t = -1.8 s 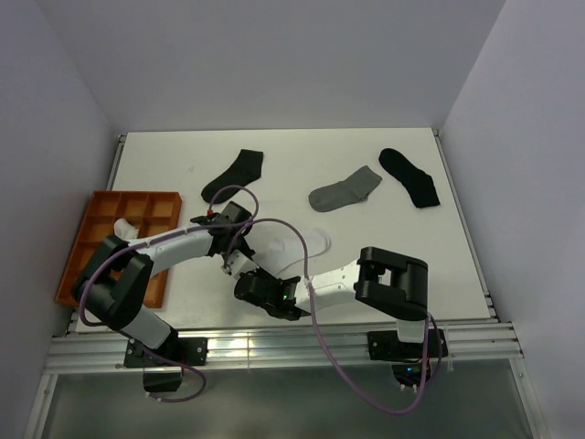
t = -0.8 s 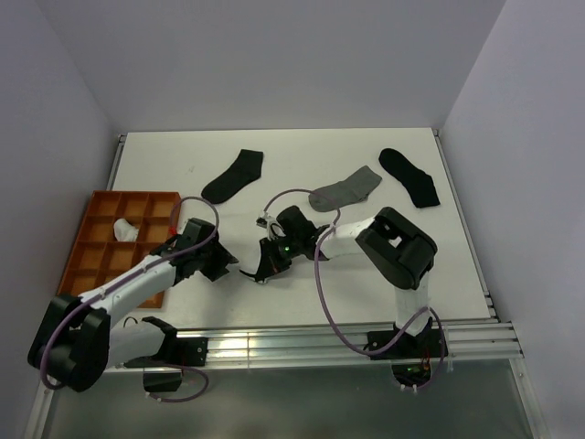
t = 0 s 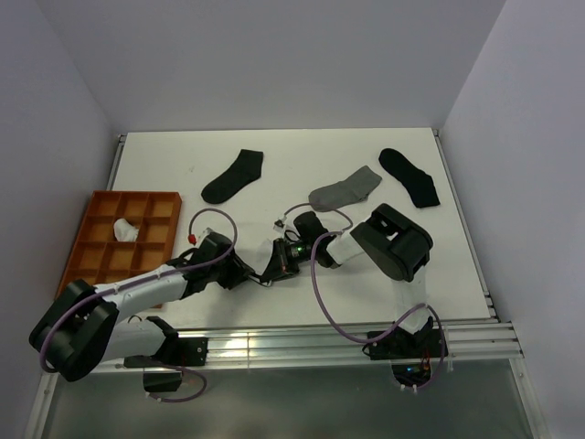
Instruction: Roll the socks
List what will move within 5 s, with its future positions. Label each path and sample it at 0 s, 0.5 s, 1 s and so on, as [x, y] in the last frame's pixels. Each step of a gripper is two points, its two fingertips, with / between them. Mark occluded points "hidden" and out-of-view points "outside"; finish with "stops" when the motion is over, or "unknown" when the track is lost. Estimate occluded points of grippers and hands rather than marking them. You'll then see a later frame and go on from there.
robot's left gripper: [247, 277]/[253, 271] [251, 273]/[254, 271] [252, 271]/[255, 269] [253, 271]/[256, 269] [240, 271]/[242, 269] [231, 273]/[242, 260] [233, 276]/[243, 264] [244, 279]/[252, 270] [252, 272]/[255, 269] stops
robot's right gripper: [262, 281]/[262, 281] [261, 278]/[266, 278] [261, 277]/[270, 269] [261, 282]/[268, 275] [254, 279]/[254, 279] [253, 278]/[253, 278] [262, 280]/[262, 280] [264, 280]/[264, 280] [265, 278]/[267, 279] [264, 273]/[273, 267] [262, 274]/[269, 267]

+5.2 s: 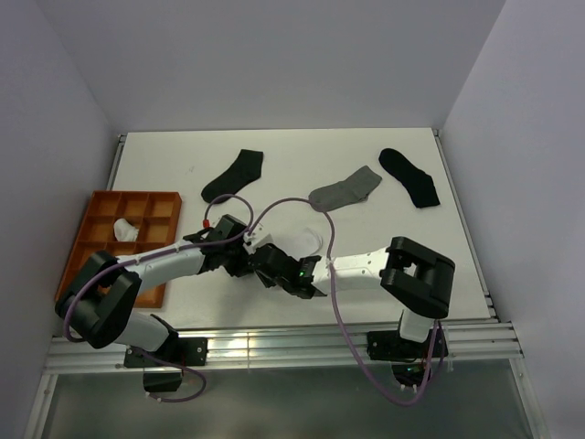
robot's left gripper: [255, 270]/[257, 268] [255, 269]/[258, 267] [255, 269]/[258, 267] [255, 268]/[258, 266] [239, 268]/[243, 264] [230, 262]/[243, 248] [244, 271]/[255, 260] [254, 274]/[263, 266] [262, 268]/[266, 265] [259, 266]/[262, 264] [251, 264]/[254, 262]
robot's right gripper: [261, 272]/[267, 266] [268, 285]/[281, 273] [265, 277]/[276, 267] [262, 281]/[269, 273] [254, 276]/[255, 274] [259, 273]/[260, 272] [270, 278]/[271, 278] [272, 277]/[273, 278] [273, 272]/[279, 273] [287, 257]/[294, 256] [275, 243]/[283, 241]

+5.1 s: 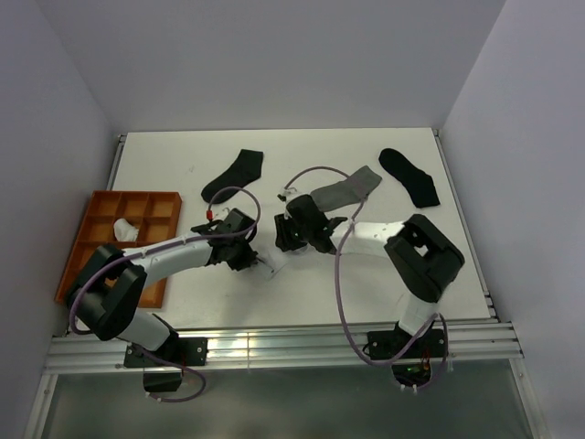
robot's left gripper: [251, 264]/[254, 261] [253, 262]/[256, 260] [251, 262]/[254, 260] [241, 270]/[247, 264] [239, 270]/[250, 254] [249, 271]/[260, 259] [260, 265]/[266, 260] stops
robot's right gripper: [276, 244]/[284, 241] [260, 268]/[270, 259] [263, 275]/[268, 270] [261, 274]/[261, 274] [273, 272]/[273, 272] [279, 273]/[279, 273] [280, 272]/[280, 272] [292, 258]/[298, 259] [298, 243]/[304, 243] [278, 245]/[285, 241] [282, 265]/[288, 262]

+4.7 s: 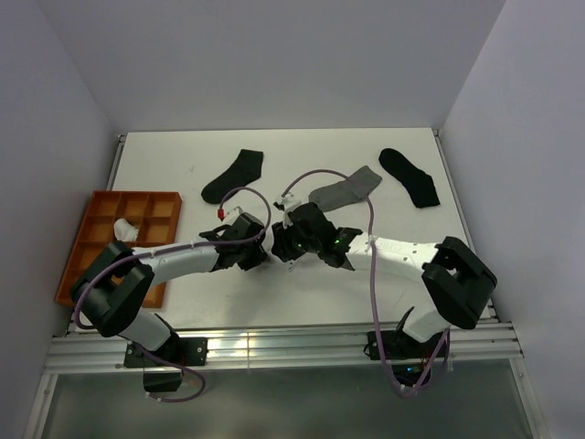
white sock: [292, 250] [293, 250] [296, 249] [299, 249] [301, 249] [300, 250] [298, 250] [282, 248] [279, 249] [282, 250] [284, 252]
robot's left gripper: [260, 262]/[267, 258] [259, 263]/[269, 258] [254, 266]/[272, 254] [268, 262]/[281, 253] [279, 255]/[283, 252] [272, 255]/[277, 253] [270, 257]/[275, 255] [256, 260]/[261, 257] [242, 267]/[257, 256] [234, 263]/[251, 248] [250, 265]/[265, 253]
robot's right gripper: [273, 251]/[280, 246] [285, 264]/[285, 264] [290, 263]/[290, 263] [294, 264]/[294, 264] [294, 262]/[295, 262] [288, 258]/[298, 254] [276, 271]/[285, 264] [267, 268]/[274, 262] [265, 268]/[265, 268] [271, 264]/[271, 264] [280, 264]/[280, 264]

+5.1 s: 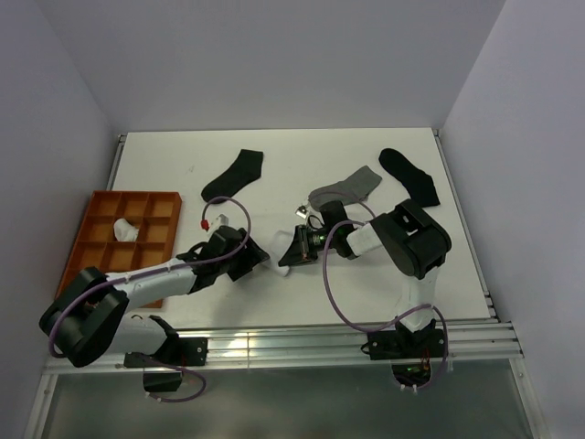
white sock: [285, 252] [285, 252] [286, 252] [286, 253] [287, 253] [287, 253] [284, 251] [279, 251] [276, 254] stops
robot's left gripper: [252, 267]/[268, 255] [257, 263]/[273, 252] [260, 262]/[273, 252] [270, 255]/[275, 251] [268, 258]/[273, 255] [268, 259]/[273, 256] [262, 257]/[267, 254] [249, 258]/[265, 248] [223, 257]/[240, 243] [237, 268]/[253, 256] [253, 267]/[266, 256]
robot's right gripper: [281, 265]/[281, 265] [280, 265]/[280, 265] [280, 265]/[280, 265] [282, 263]/[282, 263] [281, 259]/[289, 254] [273, 274]/[282, 266] [271, 267]/[276, 262] [268, 265]/[272, 262] [268, 267]/[271, 265] stops

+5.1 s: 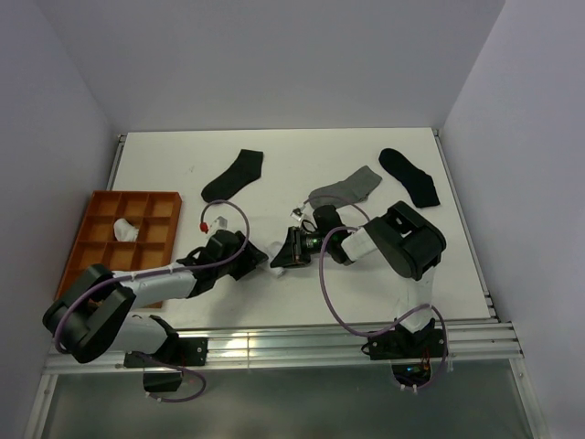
robot's left gripper: [255, 265]/[266, 256] [262, 260]/[268, 255] [263, 258]/[269, 255] [260, 260]/[267, 257] [258, 258]/[265, 254] [243, 262]/[258, 253] [236, 263]/[252, 252] [247, 269]/[261, 259] [254, 265]/[262, 258] [258, 260]/[267, 254] [260, 258]/[269, 252]
robot's right gripper: [273, 266]/[275, 267] [275, 264]/[278, 265] [278, 262]/[288, 257] [268, 273]/[278, 264] [272, 264]/[272, 264] [272, 266]/[272, 266] [271, 266]/[271, 266] [271, 266]/[271, 266] [272, 265]/[273, 265] [273, 264]/[281, 259] [274, 270]/[284, 261]

